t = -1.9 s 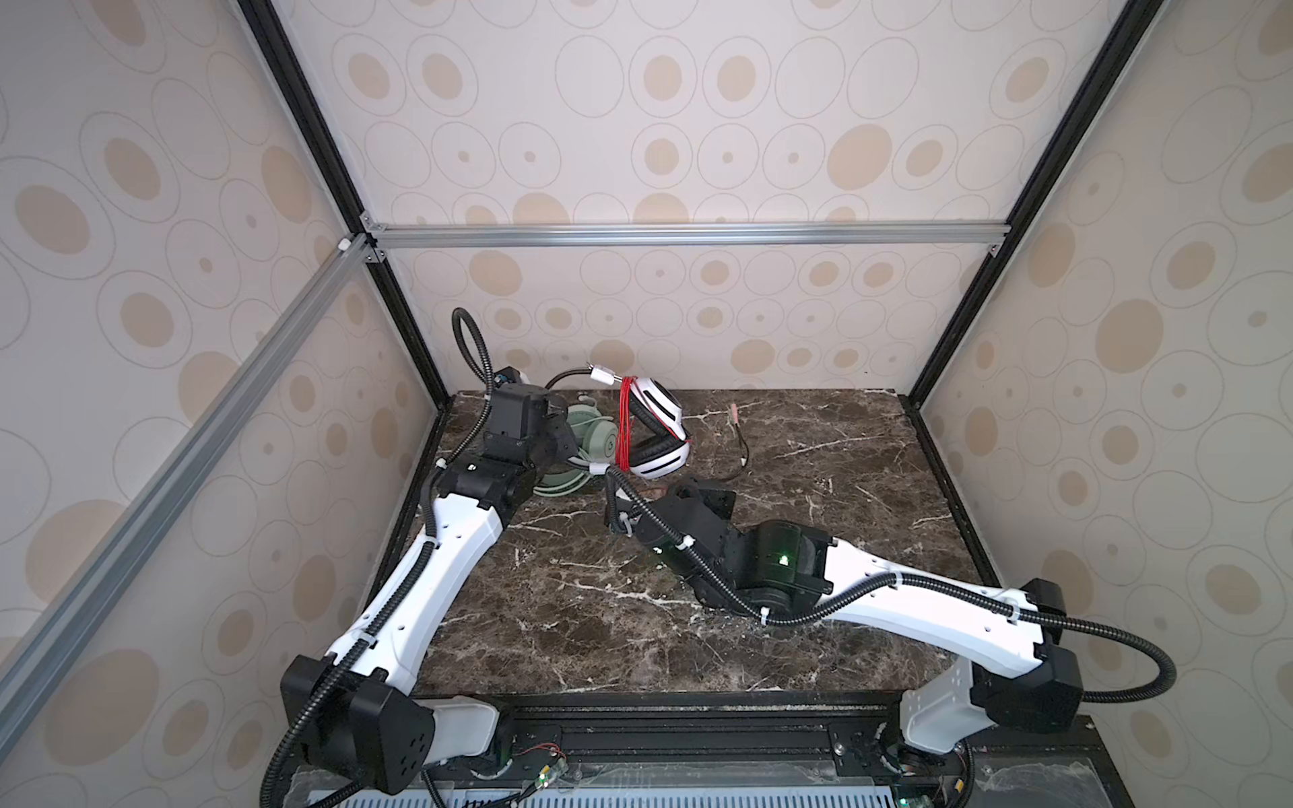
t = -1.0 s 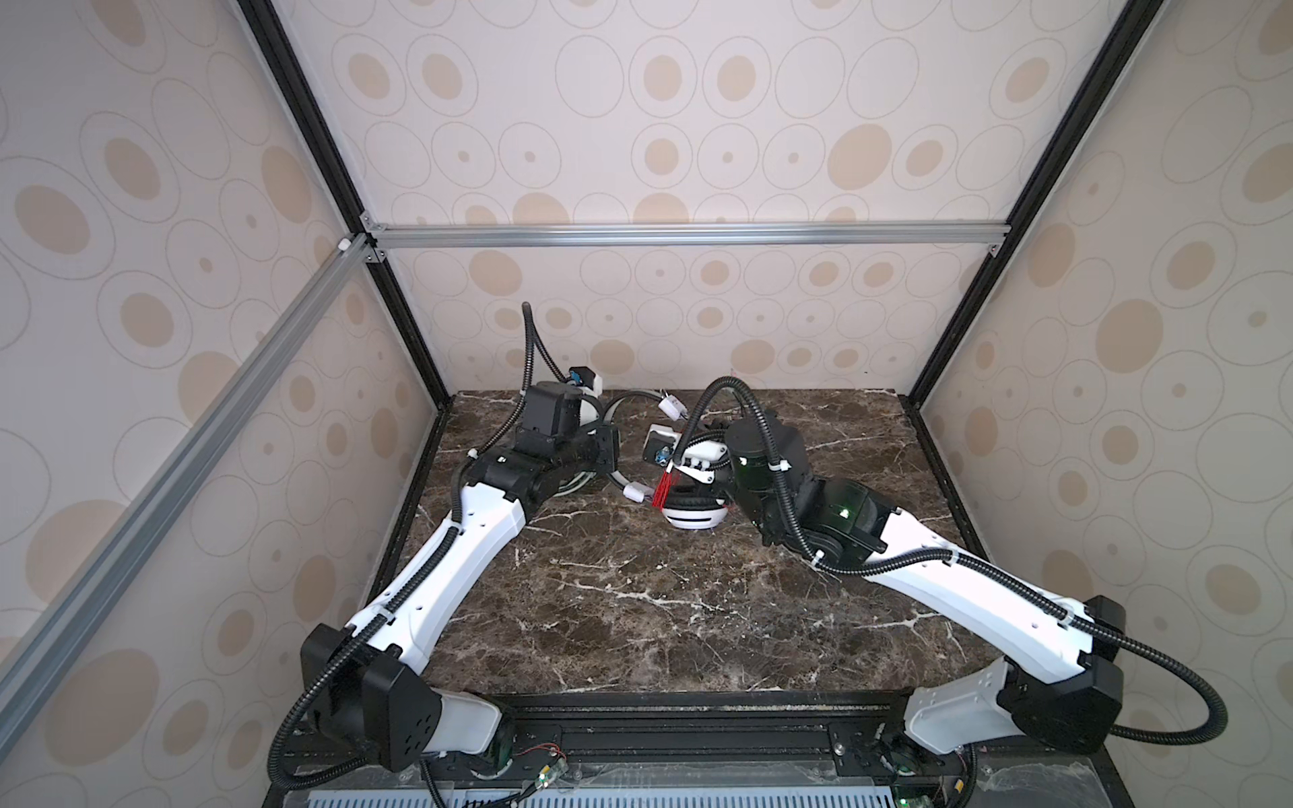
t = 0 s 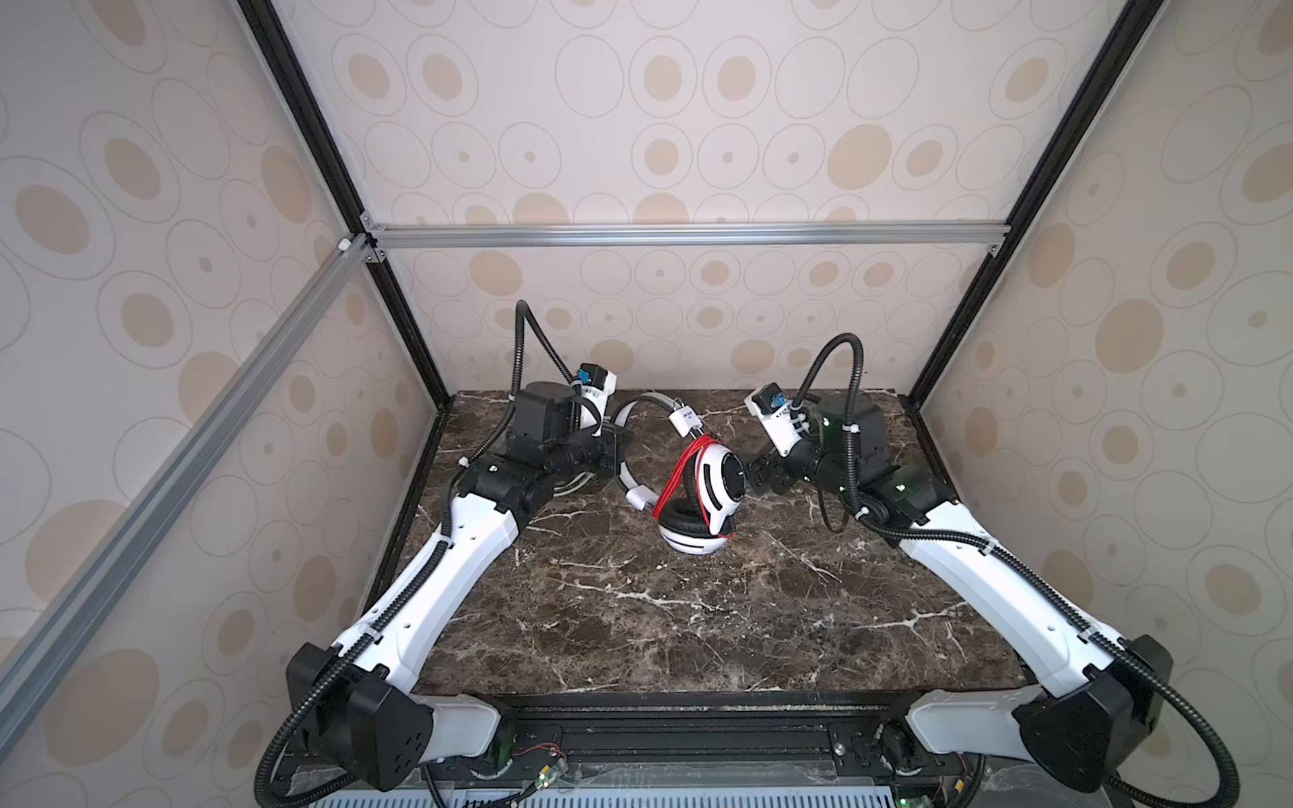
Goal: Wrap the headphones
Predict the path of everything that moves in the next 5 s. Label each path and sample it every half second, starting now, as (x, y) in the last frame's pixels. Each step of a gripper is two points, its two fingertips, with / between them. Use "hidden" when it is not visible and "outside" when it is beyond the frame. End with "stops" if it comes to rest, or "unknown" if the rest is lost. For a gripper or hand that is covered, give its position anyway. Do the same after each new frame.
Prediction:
white and black headphones with red cable: (687, 479) (679, 444) (676, 439) (675, 436) (670, 433) (661, 430) (661, 431) (689, 445) (705, 488) (703, 502) (714, 481)
robot's left gripper: (631, 434)/(634, 435) (611, 418)/(615, 418) (604, 420)/(608, 419) (604, 420)/(608, 419) (604, 419)/(607, 419) (577, 433)/(580, 432) (593, 453)/(595, 451) (634, 467)/(637, 464) (637, 513)/(639, 511) (636, 531)/(639, 529) (658, 504)/(660, 502)
robot's right gripper: (730, 456)/(767, 422) (720, 496)/(746, 480) (691, 461)/(697, 453) (666, 448)/(663, 435) (657, 444)/(656, 440) (660, 469)/(659, 467) (668, 495)/(669, 495) (702, 514)/(705, 514) (712, 553)/(715, 552) (712, 566)/(716, 566) (722, 550)/(737, 551)

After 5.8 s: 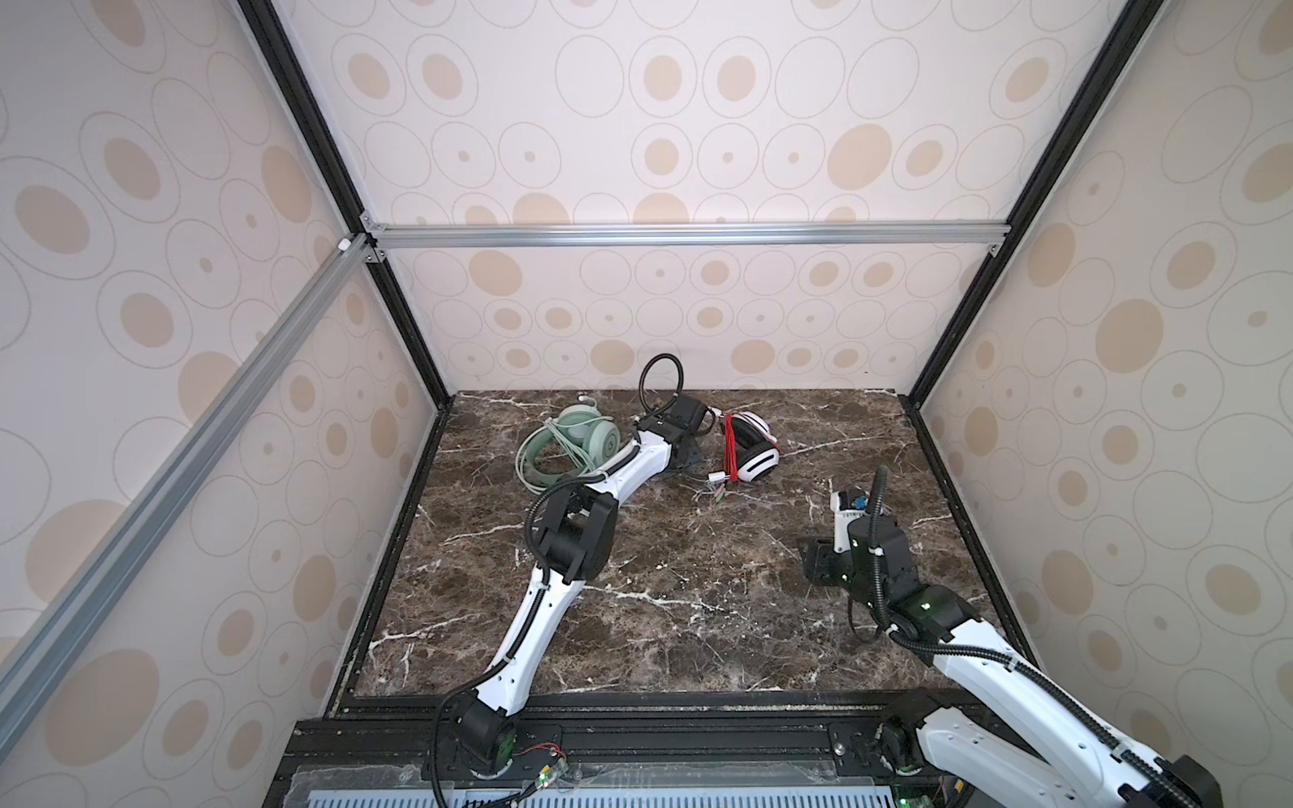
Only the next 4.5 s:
robot's left gripper: (675, 461)/(677, 460) (655, 466)/(695, 453) (612, 451)/(660, 441) (508, 513)/(562, 503) (447, 548)/(495, 517) (449, 541)/(505, 513) (460, 545)/(514, 530) (463, 520)/(517, 505) (469, 535)/(524, 525) (470, 507)/(524, 497)
robot's right gripper: (801, 540)/(826, 541) (802, 546)/(828, 547) (810, 549)/(839, 549) (824, 528)/(883, 525) (805, 538)/(857, 526) (821, 494)/(873, 493) (817, 504)/(867, 502) stops

